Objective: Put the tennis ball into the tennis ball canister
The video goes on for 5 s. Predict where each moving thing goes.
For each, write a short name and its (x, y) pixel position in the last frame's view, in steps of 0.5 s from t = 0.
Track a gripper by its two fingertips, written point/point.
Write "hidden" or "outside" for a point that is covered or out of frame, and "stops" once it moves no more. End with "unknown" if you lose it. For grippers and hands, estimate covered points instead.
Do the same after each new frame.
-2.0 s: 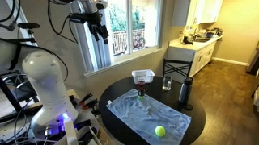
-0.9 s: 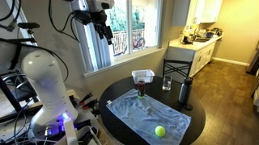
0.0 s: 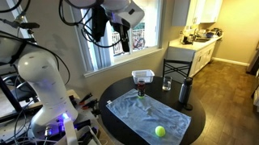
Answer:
gripper: (127, 51)/(125, 37) (143, 61)/(145, 46) (153, 76)/(159, 60) (154, 82)/(162, 67) (154, 82)/(162, 66) (162, 81)/(171, 66) (167, 92)/(176, 81) (169, 104)/(179, 95) (167, 107)/(175, 97) (163, 115)/(169, 106) (160, 121)/(165, 112)

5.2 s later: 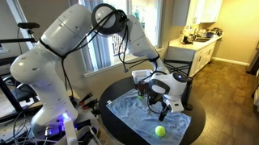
yellow-green tennis ball: (160, 131) (160, 131) (160, 131) (160, 131) (160, 131) (160, 130) (162, 128) (165, 124) (167, 106) (165, 92) (158, 81)
gripper: (160, 120)/(165, 111) (161, 120)/(165, 111) (161, 121)/(164, 112) (161, 130)/(162, 120) (162, 134)/(162, 124) (161, 135)/(161, 126) (161, 135)/(161, 128) (166, 129)/(166, 122) (169, 111)/(168, 105) (167, 95)/(165, 90) (161, 84)/(158, 79)

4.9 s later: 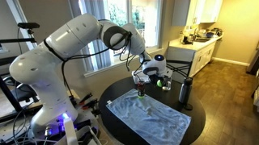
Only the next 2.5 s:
yellow-green tennis ball: (161, 83) (152, 77) (147, 76) (143, 77) (141, 81) (141, 84)
gripper: (163, 86)/(161, 81) (154, 79)/(151, 75) (148, 78)/(145, 74) (144, 80)/(141, 75) stops

